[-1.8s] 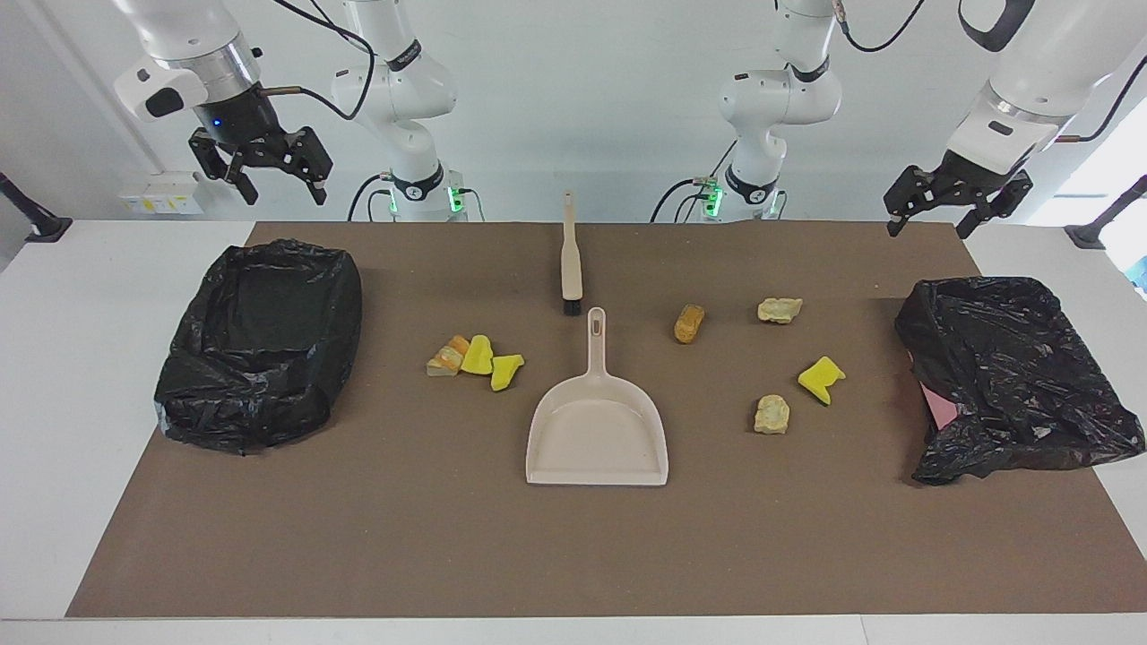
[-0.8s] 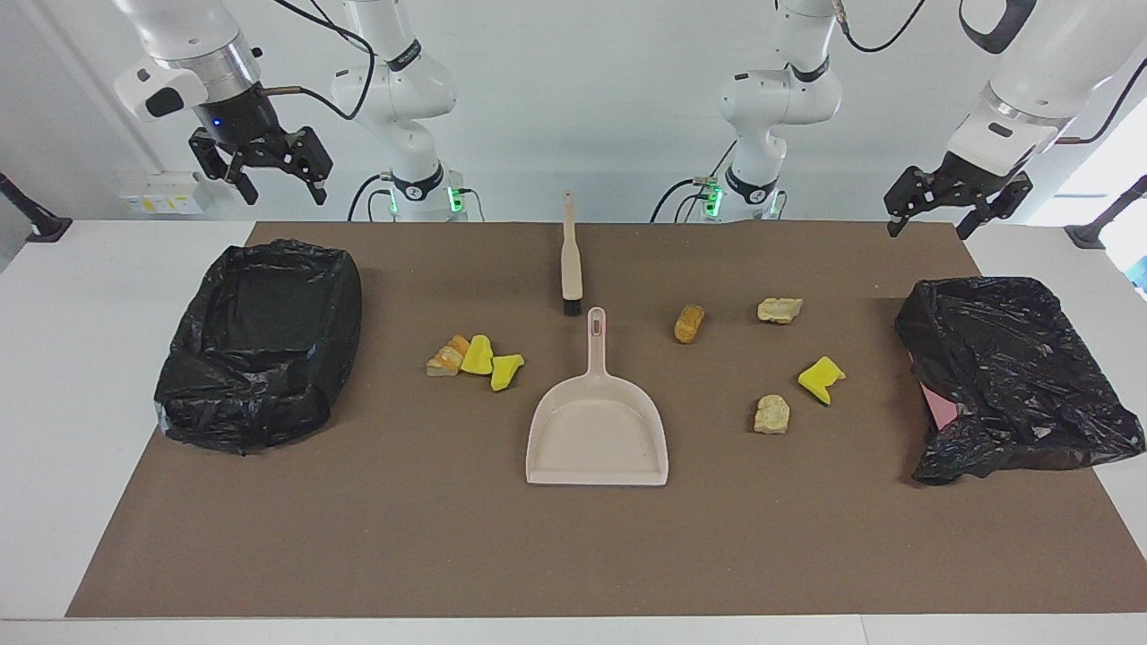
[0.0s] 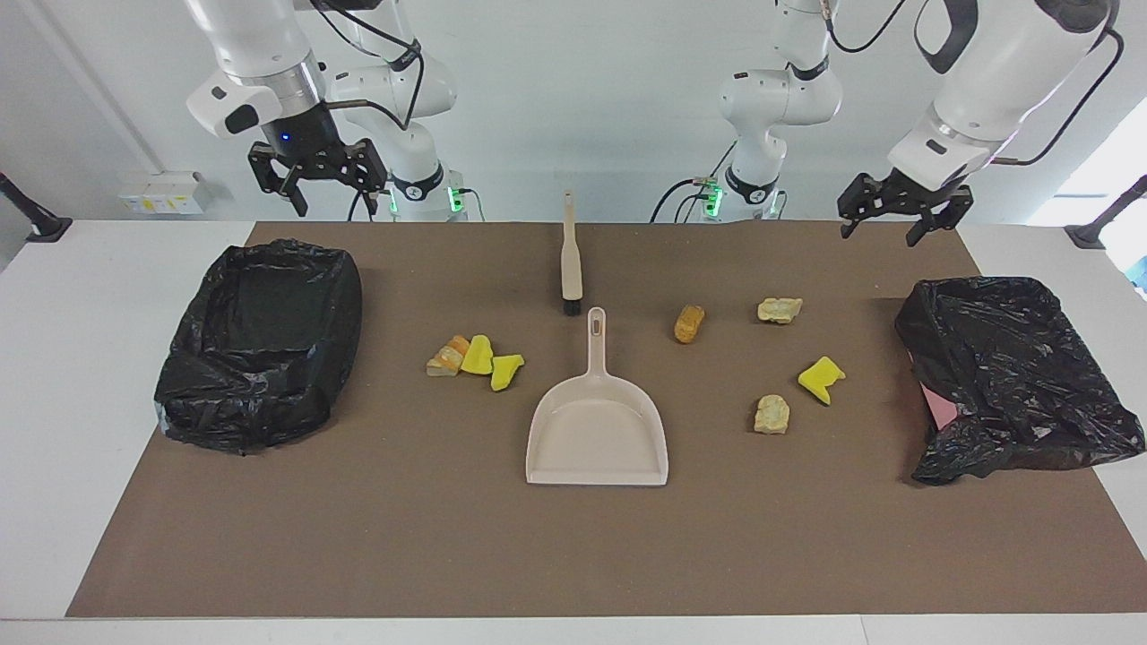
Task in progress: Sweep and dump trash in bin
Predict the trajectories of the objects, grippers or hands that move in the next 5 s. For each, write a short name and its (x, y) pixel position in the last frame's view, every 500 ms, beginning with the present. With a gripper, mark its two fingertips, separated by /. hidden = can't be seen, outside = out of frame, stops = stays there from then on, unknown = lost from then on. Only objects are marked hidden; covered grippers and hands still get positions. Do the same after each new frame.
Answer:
beige dustpan: (597, 419) (597, 419) (597, 419) (597, 419) (597, 419) (597, 419) (602, 421) (607, 431) (561, 399) (546, 373) (565, 355)
beige hand brush: (572, 260) (572, 260) (572, 260) hidden hidden hidden hidden (575, 262) (615, 273) (704, 299) (784, 306)
robot's left gripper: (848, 234)/(909, 241) (765, 266)/(820, 275) (705, 281)/(755, 292) (630, 276)/(674, 285) (578, 245)/(619, 256) (556, 230)/(595, 241) (557, 231)/(590, 239) (572, 236)/(583, 238) (606, 243)/(618, 244) (682, 264)/(695, 262) (763, 272)/(776, 268)
robot's right gripper: (308, 213)/(372, 211) (396, 276)/(456, 276) (482, 327)/(537, 329) (534, 348)/(585, 348) (556, 353)/(605, 352) (571, 350)/(614, 345) (584, 349)/(600, 347) (556, 362)/(572, 355) (477, 349)/(489, 335) (463, 350)/(469, 334) (489, 340)/(493, 324)

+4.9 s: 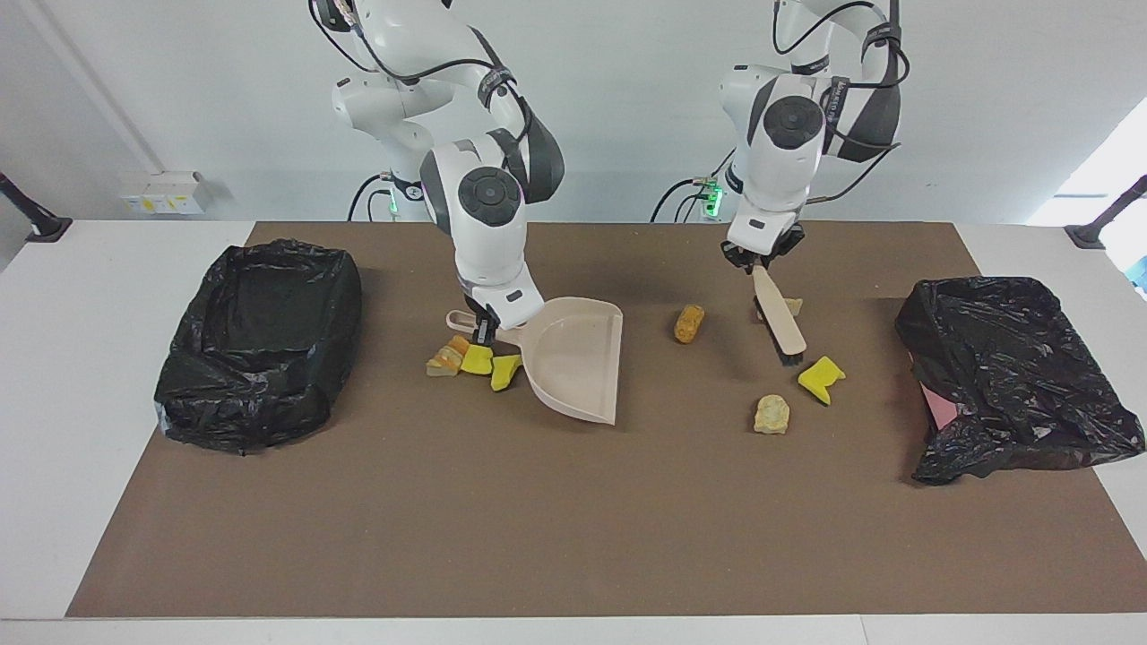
beige dustpan: (561, 357) (583, 347) (594, 346) (603, 348) (606, 352) stops
beige hand brush: (776, 310) (816, 287) (797, 287) (753, 297) (688, 314) (668, 334) (761, 356) (860, 362) (865, 371) (804, 374) (723, 355)
brown bread roll: (688, 322) (688, 322) (688, 322) (675, 322) (638, 322) (607, 323) stops
oblong crusty bread piece: (780, 310) (780, 310) (764, 314) (726, 322) (657, 339) (624, 350) (631, 351) (629, 353) (629, 353) (629, 353) (614, 354)
pale bread chunk: (771, 416) (771, 416) (771, 416) (771, 416) (771, 416) (771, 416) (771, 416) (771, 416) (771, 416) (757, 416) (693, 402)
yellow sponge piece: (821, 378) (821, 378) (821, 378) (821, 378) (821, 378) (821, 378) (821, 378) (821, 378) (816, 378) (770, 377) (696, 363)
robot's left gripper: (748, 272)/(761, 268) (797, 255)/(809, 250) (783, 254)/(795, 250) (736, 271)/(747, 268) (660, 286)/(671, 286) (636, 298)/(648, 299) (735, 328)/(747, 326) (845, 333)/(858, 332) (852, 342)/(864, 342) (792, 346)/(804, 347) (715, 329)/(727, 332)
robot's right gripper: (488, 340)/(492, 325) (513, 331)/(516, 316) (534, 324)/(537, 310) (540, 328)/(544, 314) stops

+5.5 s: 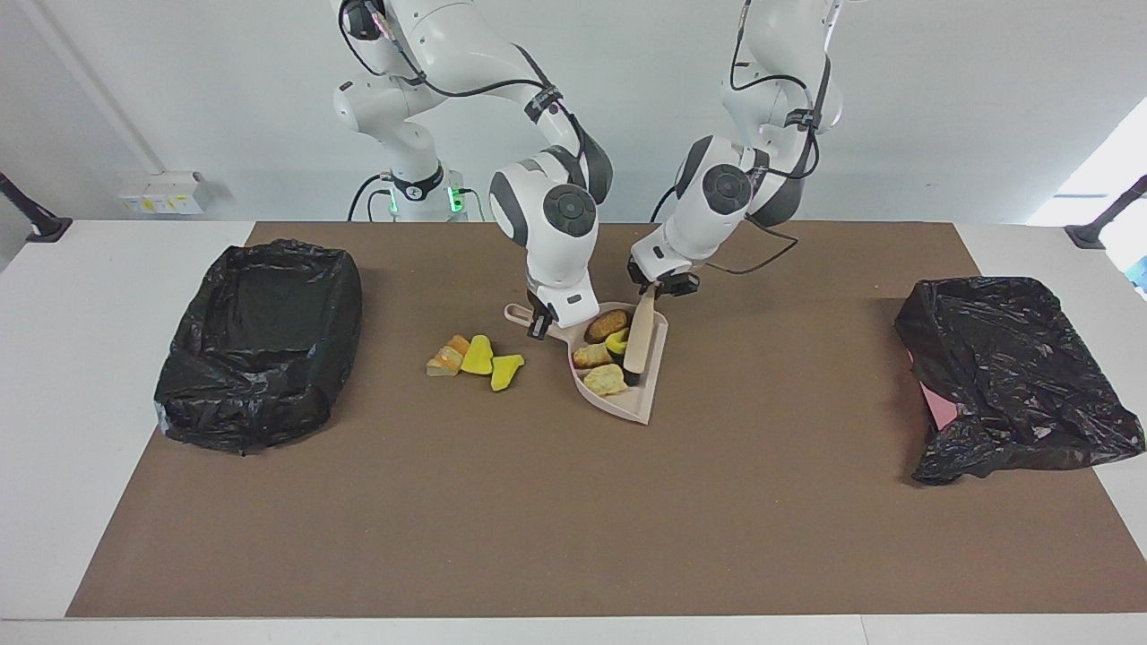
beige dustpan: (608, 358) (608, 358) (605, 360) (568, 358) (444, 322) (292, 289) (234, 277) (224, 275) (214, 265) (235, 239) (355, 276)
beige hand brush: (640, 328) (659, 333) (707, 343) (696, 334) (644, 303) (621, 286) (615, 279) stops
brown bread roll: (608, 326) (606, 328) (603, 328) (568, 324) (452, 284) (305, 253) (249, 244) (266, 259) (290, 278) (290, 279) hidden
oblong crusty bread piece: (591, 357) (590, 355) (588, 356) (545, 351) (415, 311) (269, 281) (220, 276) (249, 320) (284, 371) stops
pale bread chunk: (606, 380) (602, 376) (597, 378) (549, 376) (409, 340) (262, 307) (221, 302) (250, 310) (278, 318) stops
yellow sponge piece: (620, 342) (631, 344) (635, 356) (597, 355) (472, 318) (324, 284) (268, 272) (286, 281) (312, 294) (312, 294) hidden
robot's left gripper: (643, 294)/(655, 298) (654, 300)/(666, 302) (698, 313)/(710, 314) (684, 306)/(696, 305) (630, 272)/(641, 272) (600, 256)/(620, 255) (642, 295)/(684, 290) (721, 335)/(768, 332) (814, 325)/(866, 327) (853, 295)/(909, 299) (875, 264)/(934, 267)
robot's right gripper: (540, 334)/(545, 320) (539, 334)/(545, 320) (539, 334)/(545, 320) (501, 328)/(510, 315) (360, 273)/(374, 259) (191, 238)/(205, 225) (128, 221)/(142, 208) (141, 237)/(149, 222) (115, 226)/(124, 210) (123, 175)/(136, 162) (302, 205)/(321, 198)

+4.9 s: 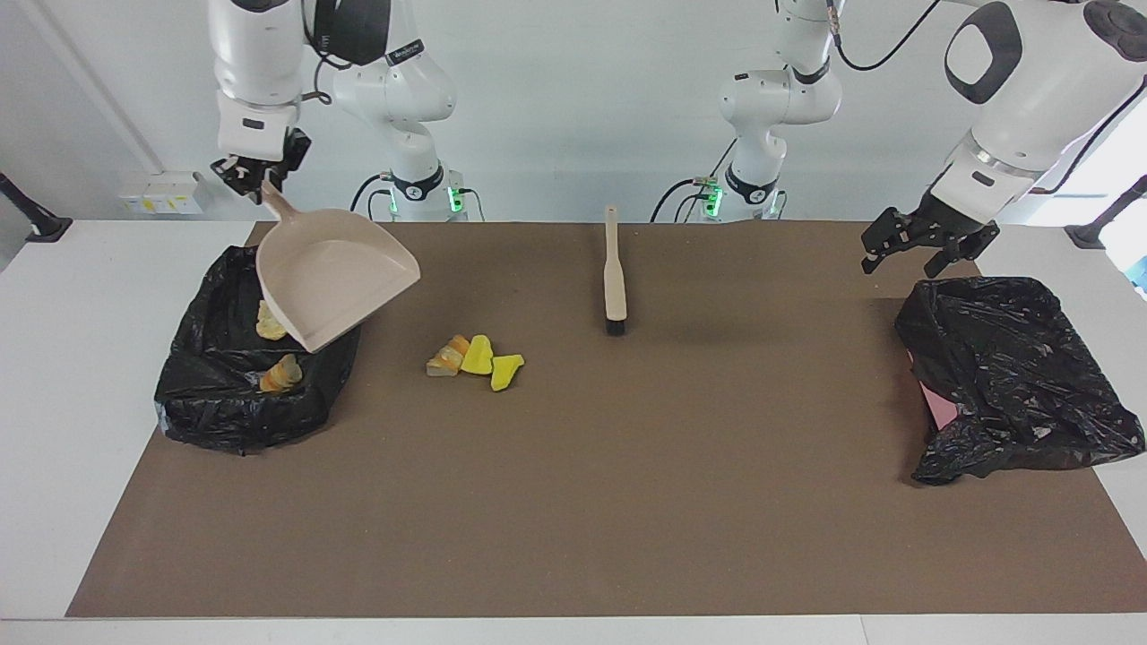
beige dustpan: (332, 271) (443, 317) (538, 389) (608, 435) (625, 449) stops
beige hand brush: (615, 278) (615, 278) (615, 278) (615, 278) hidden hidden (615, 278) (615, 278) (615, 278) (613, 276) (578, 263)
robot's left gripper: (871, 268)/(930, 272) (884, 256)/(944, 259) (886, 245)/(948, 248) (886, 241)/(948, 245) (883, 240)/(945, 244) (881, 241)/(943, 245) (817, 276)/(878, 281) (735, 328)/(793, 330) (663, 359)/(718, 360) (630, 362)/(683, 363) (596, 373)/(646, 370)
robot's right gripper: (264, 200)/(282, 192) (417, 225)/(436, 224) (524, 308)/(543, 307) (607, 364)/(624, 363) (610, 372)/(629, 370) (596, 355)/(646, 351) (598, 259)/(645, 254) (587, 232)/(628, 227) (588, 234)/(620, 231) (600, 236)/(611, 235) (577, 229)/(589, 228)

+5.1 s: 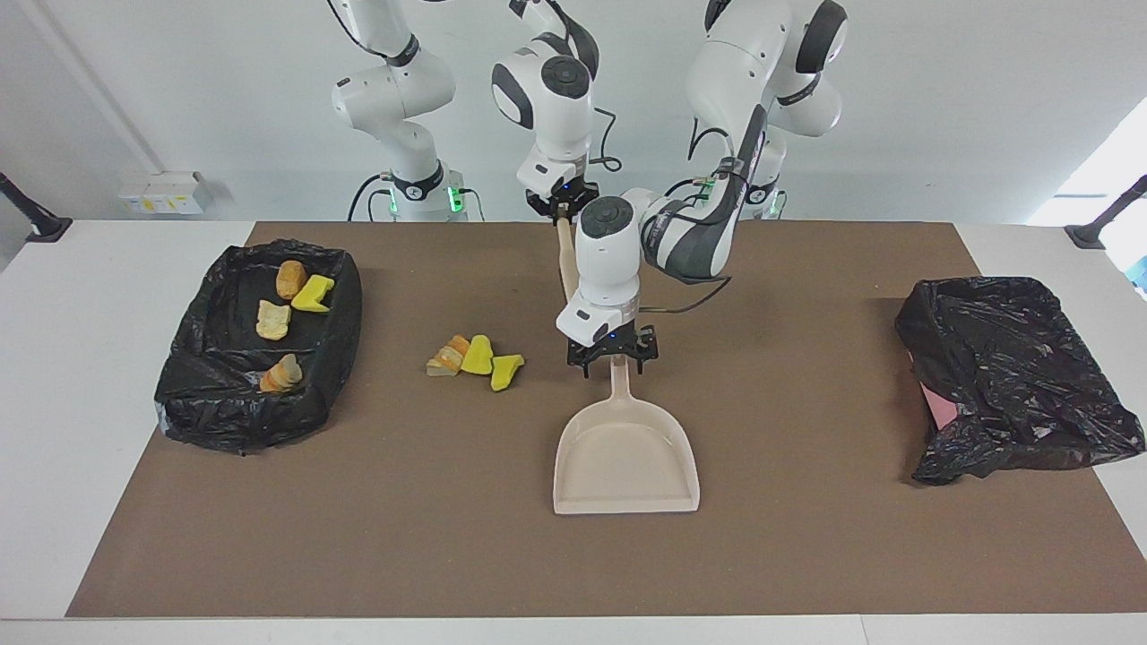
beige dustpan: (625, 450) (625, 450) (625, 450) (625, 450) (634, 456) (648, 450) (659, 445) (658, 442) (663, 424) (666, 393) (632, 372)
beige hand brush: (568, 260) (466, 283) (398, 317) (394, 343) (434, 346) (444, 339) (426, 317) (445, 322) (460, 323) (454, 325) (473, 333)
orange striped croissant piece: (448, 357) (448, 357) (448, 357) (448, 357) (461, 349) (480, 346) (484, 346) (484, 346) (485, 346) stops
yellow sponge piece: (477, 357) (477, 357) (477, 357) (477, 357) (485, 352) (508, 350) (513, 349) (513, 349) (514, 349) (514, 349) (525, 348)
yellow sponge piece: (505, 371) (505, 371) (505, 371) (505, 371) (508, 371) (525, 372) (529, 373) stops
robot's left gripper: (589, 375)/(638, 372) (593, 379)/(642, 374) (594, 372)/(643, 365) (603, 373)/(635, 368) (636, 375)/(653, 376) (677, 366)/(693, 372) (700, 367)/(718, 376) (697, 368)/(712, 376) (713, 361)/(726, 372) (752, 352)/(761, 367) (702, 343)/(706, 357)
robot's right gripper: (558, 224)/(570, 222) (453, 220)/(467, 219) (386, 261)/(401, 262) (392, 291)/(406, 291) (428, 292)/(441, 292) (454, 287)/(467, 288) (425, 258)/(438, 261) (454, 272)/(466, 273) (463, 270)/(476, 271) (456, 274)/(469, 275) (478, 284)/(490, 285)

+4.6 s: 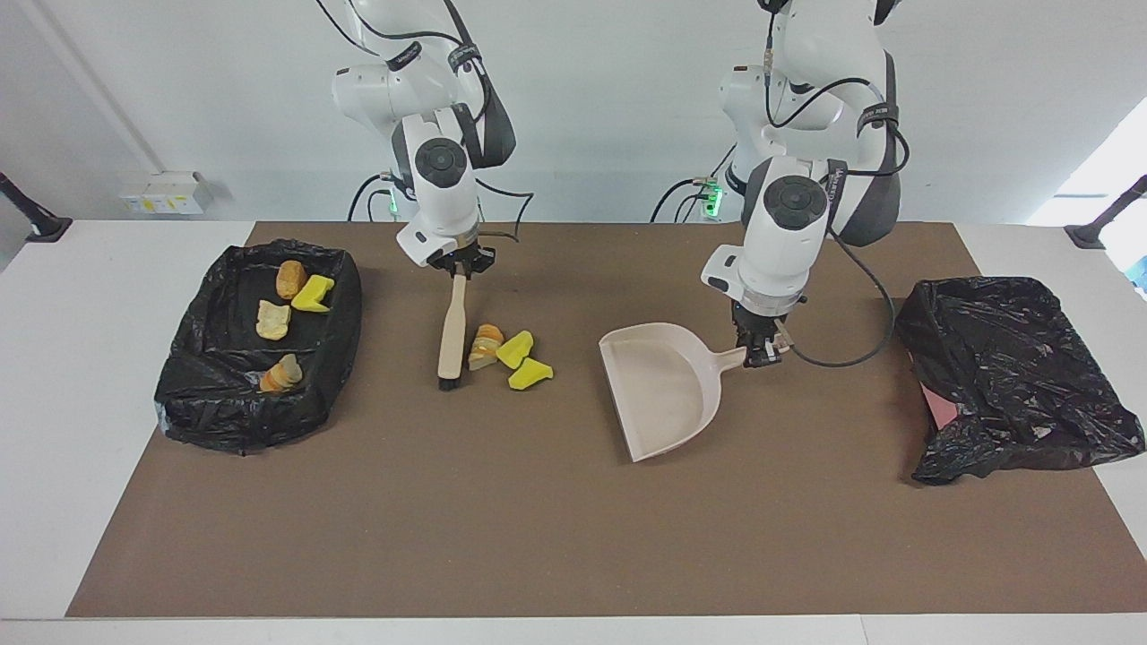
beige dustpan: (667, 385) (629, 370) (618, 361) (617, 361) (653, 381) (727, 386) (844, 367) (955, 345) (1030, 342) (1084, 339) (1108, 326)
beige hand brush: (452, 326) (484, 329) (531, 315) (556, 294) (533, 261) (558, 262) (578, 273) stops
orange striped croissant piece: (486, 346) (507, 345) (564, 340) (613, 342) (647, 359) (719, 363) (833, 342) (940, 322) (1012, 320) (1038, 331) (1018, 349)
yellow sponge piece: (514, 349) (532, 350) (564, 358) (591, 369) (617, 385) (692, 386) (812, 364) (924, 342) (998, 345) (1034, 359) (1020, 378)
yellow sponge piece: (529, 373) (544, 372) (584, 372) (624, 377) (666, 399) (743, 406) (862, 390) (975, 366) (1053, 361) (1094, 363) (1097, 360)
robot's left gripper: (743, 350)/(750, 365) (692, 340)/(696, 353) (676, 329)/(679, 342) (684, 333)/(688, 346) (724, 352)/(730, 366) (806, 358)/(814, 373) (936, 343)/(946, 359) (1047, 315)/(1059, 329) (1132, 302)/(1145, 316) outside outside
robot's right gripper: (456, 275)/(469, 276) (488, 286)/(500, 286) (553, 272)/(565, 271) (541, 237)/(554, 235) (517, 202)/(530, 202) (558, 214)/(570, 214) (570, 229)/(582, 229) (570, 234)/(584, 233) (558, 243)/(601, 241) (512, 282)/(561, 281) (446, 308)/(499, 308)

